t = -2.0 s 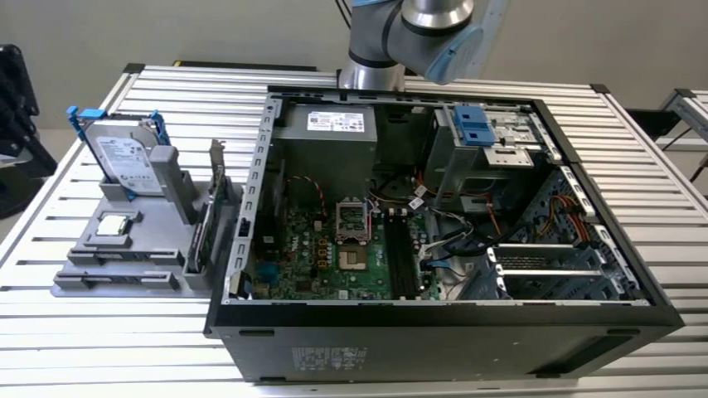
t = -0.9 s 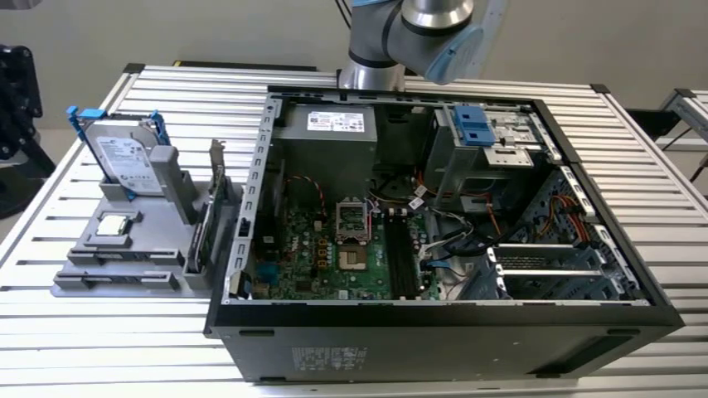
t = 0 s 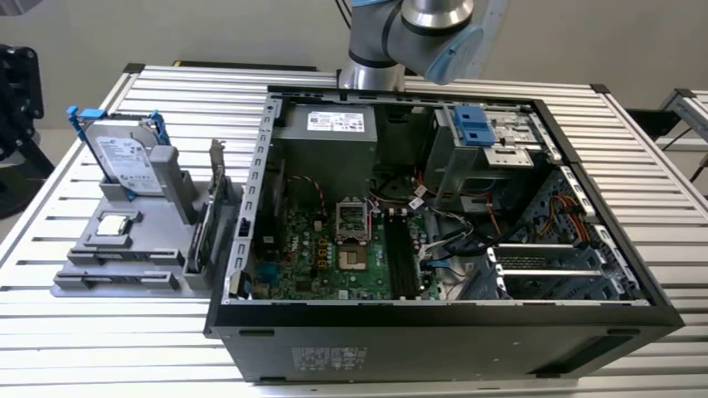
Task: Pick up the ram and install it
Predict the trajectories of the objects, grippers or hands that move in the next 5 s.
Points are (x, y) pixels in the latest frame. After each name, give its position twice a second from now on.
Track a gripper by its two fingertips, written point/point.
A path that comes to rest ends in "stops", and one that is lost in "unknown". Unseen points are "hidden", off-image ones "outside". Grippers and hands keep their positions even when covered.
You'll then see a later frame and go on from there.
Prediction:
gripper: (38, 175)/(38, 175) (37, 175)/(37, 175) outside/(53, 133) outside/(53, 133) outside/(53, 134) (1, 203)/(55, 135) (2, 203)/(56, 136) (5, 205)/(57, 137) (10, 206)/(60, 139) (13, 210)/(63, 143) (18, 215)/(66, 148)

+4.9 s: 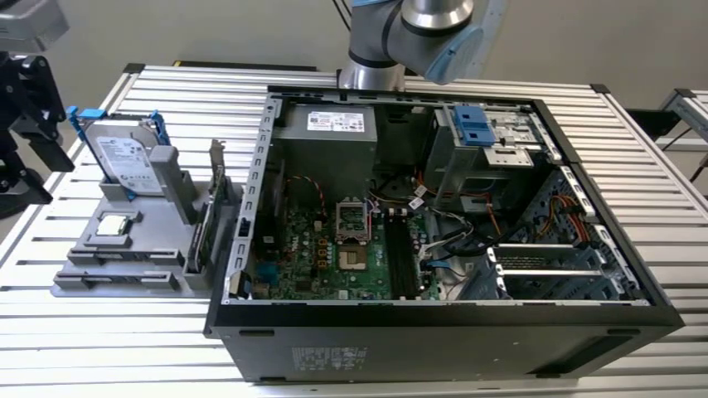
gripper: (17, 214)/(65, 147) (20, 217)/(67, 150) (21, 218)/(68, 152) (21, 219)/(68, 152) (24, 221)/(70, 154) (28, 226)/(74, 160) (31, 230)/(76, 164) (33, 232)/(77, 166) (33, 232)/(77, 166) (36, 235)/(79, 169) (38, 237)/(81, 171)

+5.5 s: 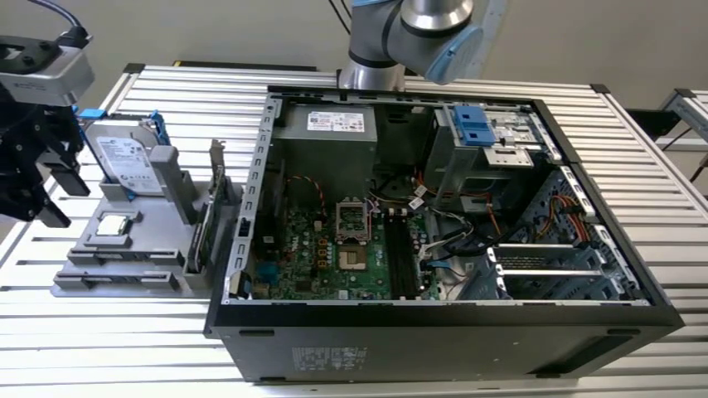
gripper: (40, 239)/(82, 173) (42, 241)/(84, 176) (44, 243)/(85, 178) (46, 245)/(87, 180) (48, 247)/(88, 182) (49, 249)/(89, 184) (51, 250)/(90, 186) (53, 252)/(91, 188) (54, 255)/(92, 191) stops

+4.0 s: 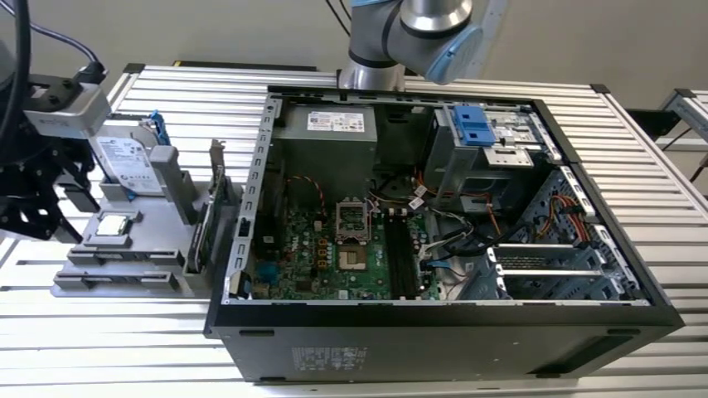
gripper: (54, 255)/(92, 191) (55, 257)/(93, 192) (57, 258)/(94, 194) (58, 260)/(95, 196) (58, 262)/(95, 198) (59, 263)/(96, 200) (60, 264)/(97, 201) (62, 266)/(98, 203) stops

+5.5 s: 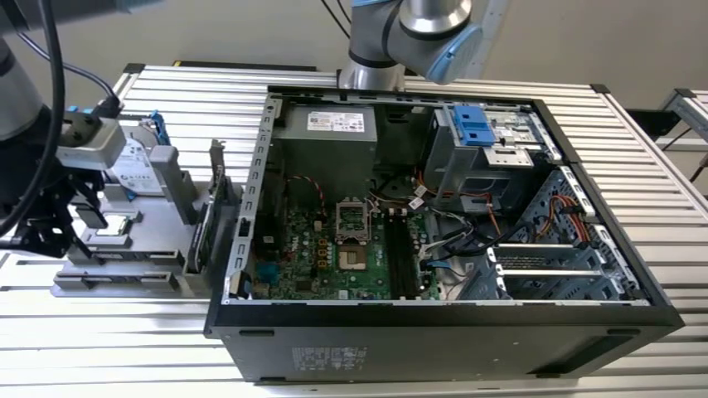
gripper: (66, 271)/(101, 208) (67, 272)/(102, 209) (69, 273)/(103, 211) (72, 276)/(105, 214) (75, 279)/(108, 217) (77, 281)/(110, 220) (80, 284)/(111, 222) (82, 286)/(113, 225) (84, 287)/(114, 227) stops

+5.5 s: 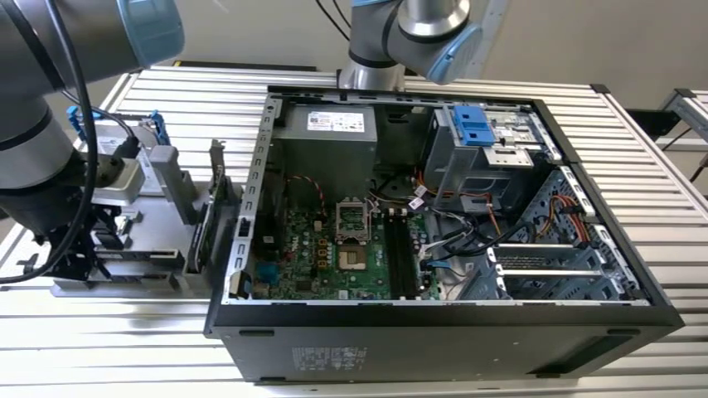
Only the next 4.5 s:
gripper: (88, 291)/(117, 231) (88, 291)/(118, 231) (88, 291)/(118, 231) (91, 292)/(120, 232) (90, 293)/(119, 233) (91, 296)/(120, 236) (92, 300)/(121, 240) (94, 302)/(122, 242) stops

